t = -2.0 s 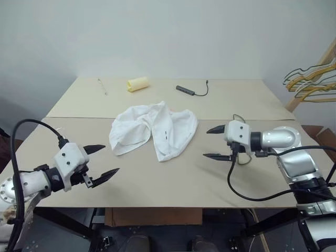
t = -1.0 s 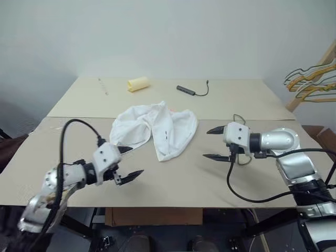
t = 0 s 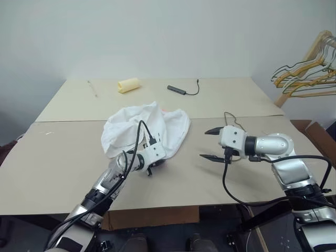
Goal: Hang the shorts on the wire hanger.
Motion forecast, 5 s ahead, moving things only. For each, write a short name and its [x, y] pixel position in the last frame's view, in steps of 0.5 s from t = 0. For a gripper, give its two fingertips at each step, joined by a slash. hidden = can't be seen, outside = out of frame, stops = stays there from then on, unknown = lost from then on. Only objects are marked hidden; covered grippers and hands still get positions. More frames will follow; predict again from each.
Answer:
white shorts: [146, 130] [142, 132] [137, 144] [134, 141] [131, 137] [152, 129] [158, 139] [161, 139] [157, 50] [146, 127] [141, 151]
left gripper: [163, 157]/[165, 160] [150, 159]/[152, 161] [112, 170]/[114, 173] [109, 165]/[111, 167] [105, 160]/[107, 162] [127, 135]/[128, 137] [117, 146]/[118, 149] [112, 148]/[114, 150] outside [92, 150]/[94, 152] [91, 196]/[92, 203]
right gripper: [204, 133]/[199, 155] [201, 135]/[197, 156] [183, 144]/[182, 160] [181, 138]/[180, 148] [178, 132]/[178, 136] [197, 125]/[197, 128] [194, 165]/[194, 167] [195, 140]/[194, 142] [214, 26]/[212, 28] [184, 138]/[184, 141] [189, 165]/[191, 171]

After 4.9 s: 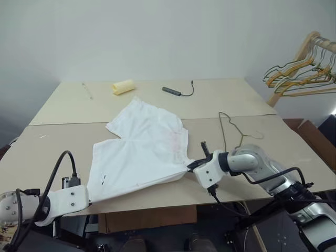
white shorts: [141, 150] [142, 154] [138, 157] [134, 158] stops
green wire hanger: [235, 137] [236, 137] [233, 135] [230, 134] [228, 134] [228, 131] [200, 116] [172, 101] [160, 94] [139, 91] [124, 90]
left gripper: [91, 202]/[92, 204] [88, 175]/[92, 199] [118, 140]/[129, 164] [134, 136]/[145, 160] [140, 138]/[149, 164] [143, 132]/[157, 154] [145, 113]/[154, 127] [147, 95]/[150, 100] [147, 87]/[148, 88] [122, 84]/[124, 86] [100, 82]/[102, 84]
right gripper: [187, 166]/[187, 170] [199, 157]/[204, 178] [213, 131]/[209, 141] [220, 137]/[212, 142] [220, 142]/[218, 144] [221, 140]/[219, 142] [202, 134]/[201, 136] [183, 127]/[182, 130] [177, 122]/[172, 130] [183, 134]/[179, 149] [182, 149]/[181, 160]

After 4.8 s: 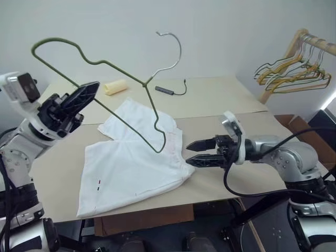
green wire hanger: [122, 89] [127, 91] [133, 94] [143, 91] [174, 104] [211, 142] [216, 153] [207, 150] [199, 146] [193, 140] [188, 138]
left gripper: [98, 81]/[100, 83] [103, 83]/[105, 85] [109, 85]/[110, 87] [119, 95]/[122, 99] [129, 123]/[135, 135] [130, 148]/[137, 168] [132, 153]/[137, 175] [131, 154]/[137, 175] [130, 155]/[136, 176] stops
right gripper: [186, 148]/[185, 161] [176, 149]/[175, 158] [166, 150]/[165, 155] [162, 147]/[161, 149] [184, 152]/[184, 154] [219, 174]/[219, 175] [227, 180]/[226, 182] [220, 177]/[220, 179] [214, 173]/[214, 175] [209, 167]/[209, 169] [205, 166]/[205, 167]

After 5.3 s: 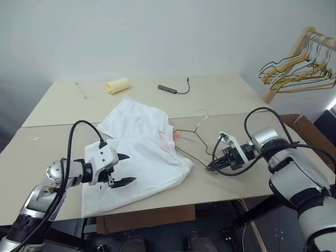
white shorts: [133, 156] [135, 155] [140, 148] [131, 153] [125, 156] [122, 159] [121, 160] [122, 159] [122, 158] [127, 158] [132, 157]
green wire hanger: [187, 140] [187, 129] [186, 108] [163, 115] [149, 125] [143, 130] [141, 128] [140, 119] [140, 110] stops
left gripper: [130, 157]/[137, 178] [131, 158]/[138, 179] [132, 157]/[139, 178] [121, 107]/[133, 130] [111, 100]/[119, 122] [118, 117]/[119, 136] [123, 123]/[123, 135] [121, 120]/[121, 127] [119, 118]/[120, 120] [117, 119]/[118, 121] [115, 121]/[116, 123]
right gripper: [206, 167]/[206, 169] [200, 157]/[200, 160] [198, 139]/[198, 141] [190, 139]/[189, 141] [181, 141]/[181, 143] [177, 144]/[177, 145] [180, 139]/[177, 143] [189, 127]/[183, 136] [199, 115]/[188, 129] [196, 119]/[188, 129] [190, 126]/[186, 131]

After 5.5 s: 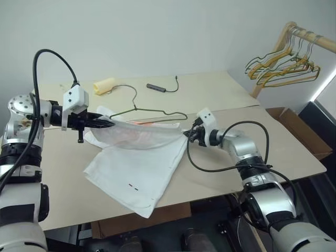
white shorts: [138, 156] [143, 155] [147, 153] [148, 147] [148, 145] [149, 149] [151, 152] [153, 155] [154, 156] [157, 157] [191, 151]
green wire hanger: [136, 113] [136, 116] [136, 116] [136, 115] [135, 115] [136, 119] [138, 124] [140, 128] [141, 125] [151, 119] [208, 118]
left gripper: [114, 123]/[115, 125] [114, 125]/[115, 127] [114, 125]/[115, 127] [113, 125]/[114, 126] [114, 125]/[115, 126] [114, 127]/[115, 129] [116, 131]/[117, 133] [118, 133]/[119, 135] [119, 133]/[120, 135] [112, 91]/[119, 115] [116, 93]/[125, 116]
right gripper: [183, 132]/[184, 134] [189, 128]/[190, 129] [192, 121]/[192, 122] [186, 108]/[186, 110] [174, 104]/[174, 108] [172, 112]/[171, 122] [175, 119]/[173, 134] [170, 123]/[167, 138] [169, 128]/[166, 132] [177, 128]/[176, 130] [221, 121]/[220, 123]

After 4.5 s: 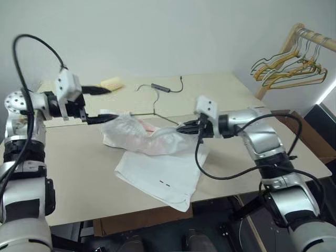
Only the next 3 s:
white shorts: [157, 157] [191, 151] [225, 144] [266, 141] [283, 146] [280, 147] [275, 148]
green wire hanger: [151, 119] [208, 118] [266, 117] [303, 112] hidden hidden hidden
left gripper: [112, 91]/[119, 115] [116, 93]/[125, 116] [120, 94]/[131, 116] [122, 100]/[132, 121] [122, 101]/[133, 123] [122, 99]/[132, 123] [121, 97]/[131, 121]
right gripper: [177, 128]/[176, 130] [221, 121]/[220, 123] [264, 114]/[263, 117] [298, 105]/[297, 108] outside outside outside

